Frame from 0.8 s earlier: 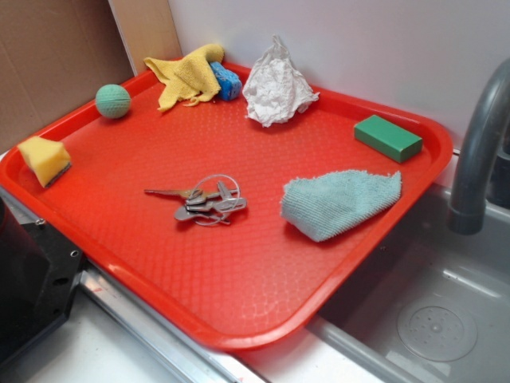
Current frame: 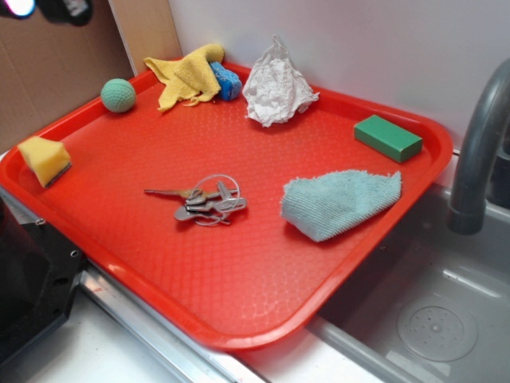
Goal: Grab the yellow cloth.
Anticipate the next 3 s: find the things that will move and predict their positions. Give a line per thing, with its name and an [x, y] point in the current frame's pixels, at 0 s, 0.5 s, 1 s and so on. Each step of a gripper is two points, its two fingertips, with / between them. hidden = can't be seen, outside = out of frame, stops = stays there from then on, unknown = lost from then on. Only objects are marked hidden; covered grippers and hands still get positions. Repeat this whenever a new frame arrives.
yellow cloth: [186, 77] [186, 77] [186, 77] [187, 77] [187, 77] [174, 53] [151, 13]
blue sponge: [223, 81] [223, 81] [223, 81] [223, 81] [222, 81] [217, 93] [210, 113]
robot's right gripper: [46, 16]/[91, 22] [85, 21]/[136, 20] [135, 46]/[186, 45] [180, 60]/[229, 57] [189, 63]/[229, 62] [171, 34]/[189, 34] outside

